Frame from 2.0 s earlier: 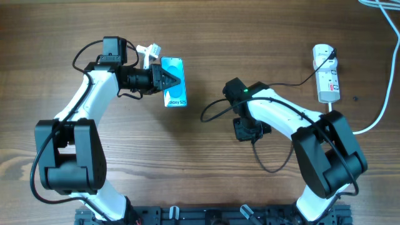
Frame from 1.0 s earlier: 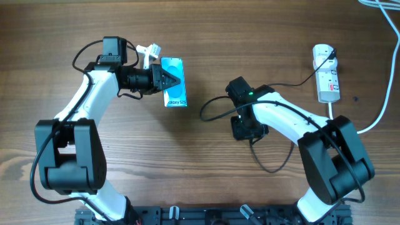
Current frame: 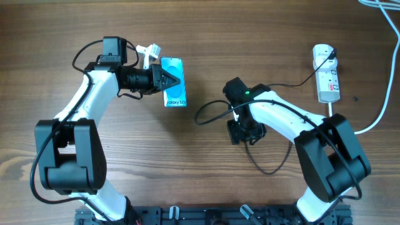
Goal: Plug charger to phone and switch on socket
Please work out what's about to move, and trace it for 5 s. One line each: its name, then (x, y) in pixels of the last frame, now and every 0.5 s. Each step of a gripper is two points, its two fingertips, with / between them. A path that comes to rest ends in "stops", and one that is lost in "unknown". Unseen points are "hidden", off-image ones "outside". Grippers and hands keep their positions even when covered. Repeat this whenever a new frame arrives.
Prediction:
black charger cable: (283, 119) (282, 119) (282, 119) (282, 119) (282, 119) (283, 119) (283, 119) (282, 119) (274, 118) (262, 118) (254, 119)
robot's right gripper: (236, 144)/(250, 140) (246, 145)/(249, 144) (239, 141)/(246, 140) (237, 139)/(245, 138) (239, 142)/(250, 140) (243, 142)/(248, 141) (243, 142)/(248, 141) (244, 141)/(246, 141) (244, 139)/(244, 139) (202, 133)/(202, 132) (188, 135)/(188, 135)

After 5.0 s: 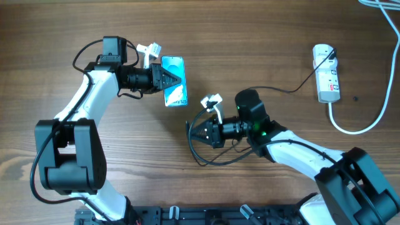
blue Galaxy phone: (174, 81) (184, 84) (185, 85) (186, 85) (188, 85) stops
robot's left gripper: (179, 80)/(179, 80) (189, 84)/(189, 84) (190, 85)/(190, 85) (190, 85)/(191, 84) (195, 85)/(195, 85) stops
robot's right gripper: (188, 135)/(188, 135) (184, 132)/(185, 132) (187, 125)/(188, 125) (185, 128)/(185, 128) (185, 128)/(185, 128) (187, 126)/(187, 126) stops

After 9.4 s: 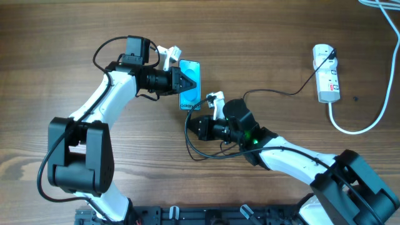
robot's right gripper: (187, 123)/(188, 123) (187, 121)/(187, 121) (188, 121)/(188, 121) (188, 118)/(189, 118) (185, 112)/(195, 111) (182, 130)/(198, 128) (182, 130)/(198, 128) (187, 130)/(195, 129) (187, 127)/(192, 126) (190, 126)/(190, 126) (190, 124)/(190, 124)

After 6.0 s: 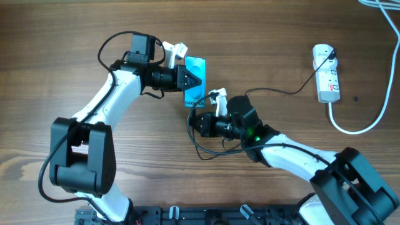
blue Galaxy phone: (195, 82) (194, 84) (196, 86) (196, 86) (196, 86) (194, 86) (192, 86) (191, 87) (190, 87) (187, 88) (182, 91)
robot's left gripper: (200, 83)/(200, 83) (199, 84)/(199, 84) (200, 87)/(201, 87) (201, 87)/(201, 87) (201, 85)/(201, 85) (200, 88)/(201, 88) (196, 86)/(196, 86) (194, 87)/(195, 87) (194, 87)/(194, 87) (189, 88)/(190, 88) (186, 93)/(186, 93)
robot's right gripper: (189, 119)/(189, 119) (180, 112)/(193, 113) (182, 127)/(191, 127) (188, 126)/(188, 126) (189, 123)/(189, 123) (185, 114)/(203, 117) (216, 106)/(241, 109) (334, 43)/(366, 61) (357, 72)/(382, 94) (345, 83)/(367, 105) (337, 93)/(359, 115)

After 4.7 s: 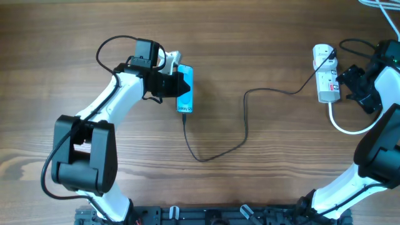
robot's left gripper: (188, 89)/(188, 89) (183, 93)/(184, 93) (178, 93)/(182, 92) (179, 94)/(186, 93) (177, 94)/(187, 93) (177, 94)/(188, 93) (179, 94)/(191, 92) (170, 90)/(194, 86) (142, 90)/(164, 78) stops
robot's right gripper: (343, 84)/(364, 106) (334, 100)/(357, 122) (356, 79)/(379, 107) (354, 79)/(381, 105) (352, 81)/(379, 107) (352, 81)/(379, 107) (352, 81)/(379, 107) (352, 81)/(379, 107) (352, 81)/(379, 107) (358, 72)/(380, 102) (361, 62)/(377, 91)

